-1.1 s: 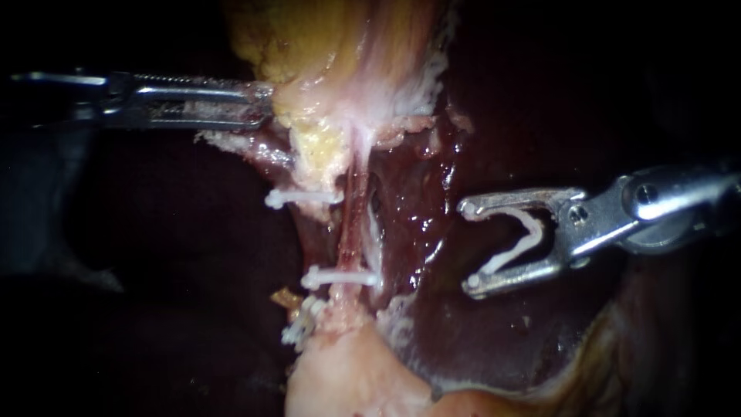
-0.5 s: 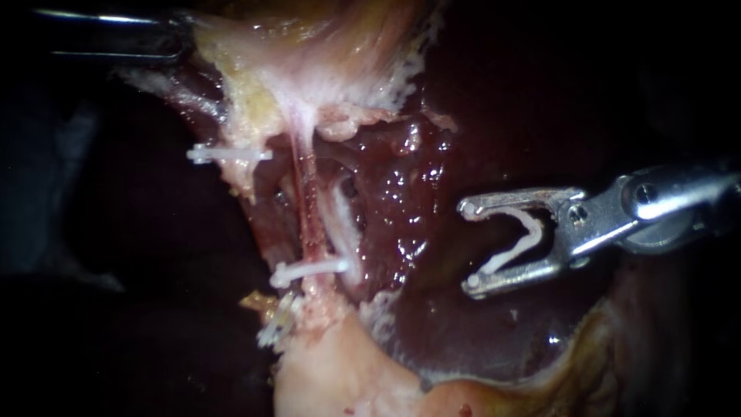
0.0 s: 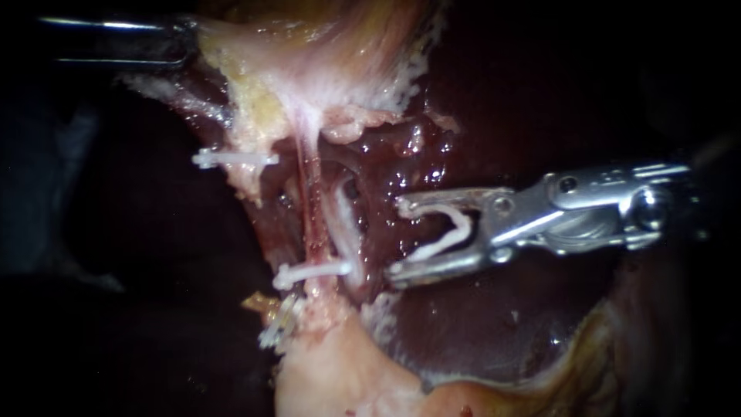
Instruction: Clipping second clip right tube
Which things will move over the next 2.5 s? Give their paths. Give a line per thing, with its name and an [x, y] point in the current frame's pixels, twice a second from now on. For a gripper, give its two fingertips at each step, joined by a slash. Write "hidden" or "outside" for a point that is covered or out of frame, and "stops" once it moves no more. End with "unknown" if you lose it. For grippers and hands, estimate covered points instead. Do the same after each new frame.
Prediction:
white surgical clip: [438, 235] [359, 237] [323, 244] [309, 262] [300, 283] [296, 280]
right gripper: [398, 204]/[388, 278] [331, 213]/[314, 271] [292, 223]/[277, 280] [272, 247]/[263, 295] [257, 274]/[256, 311] [252, 276]/[252, 299]

